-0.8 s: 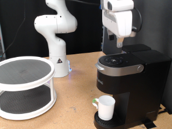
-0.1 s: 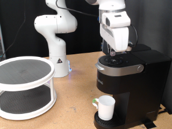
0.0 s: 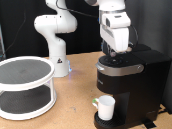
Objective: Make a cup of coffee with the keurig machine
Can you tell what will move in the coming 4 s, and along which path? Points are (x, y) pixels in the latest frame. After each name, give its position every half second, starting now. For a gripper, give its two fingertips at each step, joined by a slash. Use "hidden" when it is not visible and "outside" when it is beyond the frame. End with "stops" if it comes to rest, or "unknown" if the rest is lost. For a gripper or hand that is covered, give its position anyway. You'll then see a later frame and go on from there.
robot gripper: (113, 56)/(112, 55) (114, 57)/(113, 56) (114, 61)/(113, 60) stops

